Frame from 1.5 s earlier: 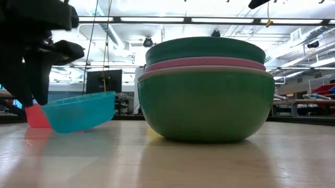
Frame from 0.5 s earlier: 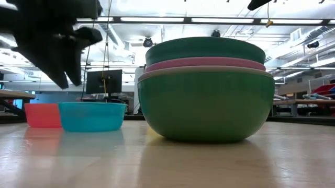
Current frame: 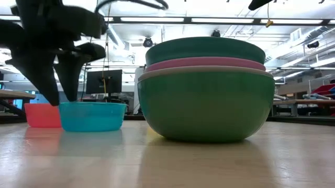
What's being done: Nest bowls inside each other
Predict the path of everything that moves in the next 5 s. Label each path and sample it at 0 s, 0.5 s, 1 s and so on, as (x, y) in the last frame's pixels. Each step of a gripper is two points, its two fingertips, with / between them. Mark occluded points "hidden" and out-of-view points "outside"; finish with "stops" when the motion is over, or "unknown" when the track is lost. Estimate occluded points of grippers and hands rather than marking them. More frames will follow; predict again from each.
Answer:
small translucent blue bowl: (92, 116) (131, 60) (169, 4) (191, 26) (208, 43) hidden hidden hidden hidden hidden hidden
small red bowl: (55, 115) (55, 115) (55, 115) (55, 115) (55, 115) (55, 115) (55, 115) (83, 79) (129, 20) (174, 26) (201, 40)
robot's left gripper: (74, 103)/(59, 106) (78, 111)/(77, 111) outside (187, 27)/(187, 26) (186, 16)/(182, 4) (74, 51)/(65, 49) (40, 101)/(31, 102) (36, 114)/(32, 115) (113, 19)/(113, 19) (174, 13)/(174, 13) (192, 8)/outside
robot's right gripper: outside/(253, 6) outside/(252, 6) outside/(251, 7) outside/(252, 6) outside/(253, 6) outside/(253, 6) outside/(253, 6) outside/(252, 7) outside/(249, 9) outside/(259, 5) outside/(262, 4)

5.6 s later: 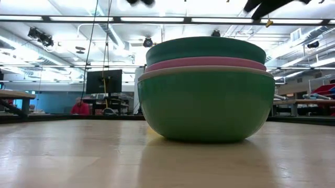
robot's left gripper: (154, 5)/outside outside outside outside outside outside outside outside outside outside outside
robot's right gripper: (248, 10)/(255, 16) (189, 69)/(196, 72) (181, 105)/(189, 105) (182, 111)/(183, 111) (194, 20)/(194, 20) (218, 40)/(218, 40) (216, 32)/(223, 42) outside outside outside outside

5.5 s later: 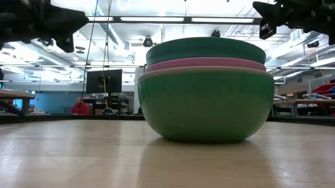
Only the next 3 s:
robot's left gripper: (87, 18)/(84, 14) (95, 40)/(95, 37) (97, 51)/(96, 49) (94, 61)/(93, 59) stops
robot's right gripper: outside/(256, 1) (255, 16)/(247, 24) (263, 22)/(253, 30) (260, 61)/(252, 66) (261, 71)/(254, 77) stops

